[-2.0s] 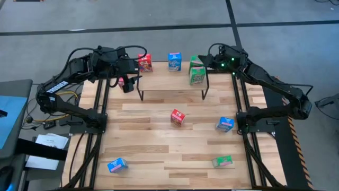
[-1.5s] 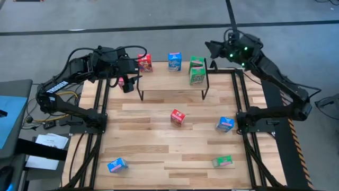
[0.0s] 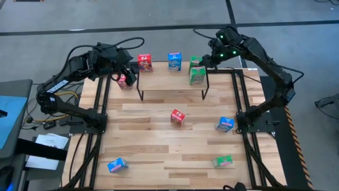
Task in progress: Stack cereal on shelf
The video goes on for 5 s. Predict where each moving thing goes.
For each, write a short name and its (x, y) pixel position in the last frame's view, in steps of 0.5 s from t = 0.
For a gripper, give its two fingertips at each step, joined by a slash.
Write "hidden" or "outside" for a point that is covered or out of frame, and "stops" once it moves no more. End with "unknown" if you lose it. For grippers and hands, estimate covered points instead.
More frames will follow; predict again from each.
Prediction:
robot's right gripper: (198, 64)/(204, 62) (194, 67)/(200, 65) (194, 68)/(200, 66) (194, 67)/(201, 65) (195, 67)/(201, 65) (196, 64)/(202, 61) (205, 81)/(210, 76) (218, 99)/(221, 91) (224, 109)/(229, 102) (226, 115)/(231, 109) (229, 121)/(234, 114)

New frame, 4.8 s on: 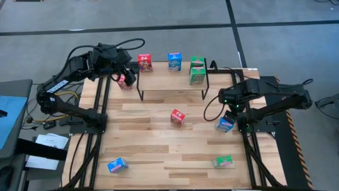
blue cereal box: (225, 125) (225, 125) (225, 125) (225, 125) (225, 125) (223, 124) (222, 124) (219, 123) (213, 120) (202, 107) (194, 98)
robot's left gripper: (132, 58)/(139, 68) (132, 58)/(139, 68) (132, 58)/(139, 68) (132, 57)/(139, 68) (132, 57)/(139, 68) (132, 57)/(139, 68) (132, 57)/(139, 68) (132, 58)/(139, 69) (132, 54)/(141, 67) (154, 66)/(158, 79) (173, 78)/(173, 89)
robot's right gripper: (228, 119)/(233, 112) (227, 124)/(231, 117) (225, 125)/(228, 116) (224, 125)/(226, 116) (224, 126)/(227, 118) (226, 127)/(228, 119) (224, 126)/(226, 120) (220, 125)/(223, 119) (215, 121)/(218, 115) (205, 107)/(208, 102) (200, 98)/(202, 93)

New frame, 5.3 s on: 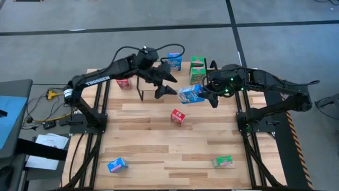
blue cereal box: (191, 94) (189, 93) (188, 94) (185, 94) (184, 95) (183, 95) (183, 95) (183, 95) (183, 95) (183, 94) (181, 88)
robot's left gripper: (177, 82)/(177, 93) (179, 86)/(178, 98) (179, 85)/(178, 97) (179, 86)/(178, 97) (179, 88)/(178, 95) stops
robot's right gripper: (197, 95)/(199, 90) (194, 93)/(196, 87) (194, 95)/(195, 89) (190, 94)/(192, 88) (189, 95)/(190, 90) (188, 96)/(190, 91) (188, 95)/(190, 90) (188, 95)/(190, 89) (188, 95)/(190, 89) (188, 93)/(189, 87) (191, 89)/(192, 82)

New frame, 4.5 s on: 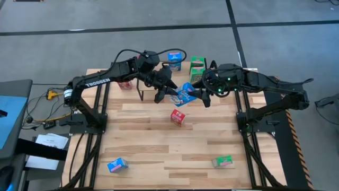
blue cereal box: (183, 94) (181, 88) (179, 81) (177, 77) (175, 73) stops
robot's left gripper: (178, 89)/(178, 94) (177, 89)/(177, 93) (172, 75)/(173, 79) (174, 74)/(175, 78) (166, 70)/(167, 74) (169, 74)/(171, 77) (169, 73)/(171, 76) stops
robot's right gripper: (188, 93)/(189, 87) (191, 89)/(192, 82) (198, 83)/(198, 74) (200, 81)/(202, 72) (200, 77)/(202, 69) (200, 77)/(202, 69) (198, 78)/(201, 69) (193, 81)/(195, 72) stops

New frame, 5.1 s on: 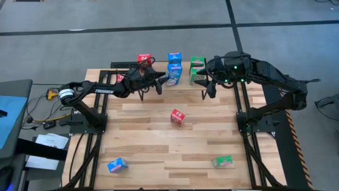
robot's left gripper: (167, 73)/(169, 77) (166, 73)/(170, 80) (165, 75)/(169, 82) (163, 78)/(167, 85) (163, 78)/(167, 85) (163, 77)/(167, 84) (167, 81)/(170, 88) (167, 78)/(171, 85) (166, 76)/(170, 83) (162, 74)/(165, 82) (152, 73)/(155, 82)

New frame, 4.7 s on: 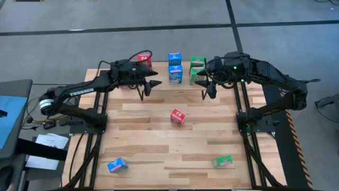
robot's left gripper: (158, 73)/(162, 81) (151, 77)/(153, 86) (149, 75)/(150, 87) (160, 89)/(158, 102) (169, 100)/(164, 113) (175, 107)/(170, 120) (178, 108)/(174, 120) (179, 109)/(175, 121) (178, 111)/(175, 123) (178, 113)/(175, 122) (175, 114)/(174, 121)
robot's right gripper: (195, 82)/(197, 74) (194, 82)/(197, 74) (194, 84)/(197, 76) (194, 85)/(196, 77) (194, 89)/(196, 81) (194, 98)/(195, 90) (188, 103)/(189, 95) stops

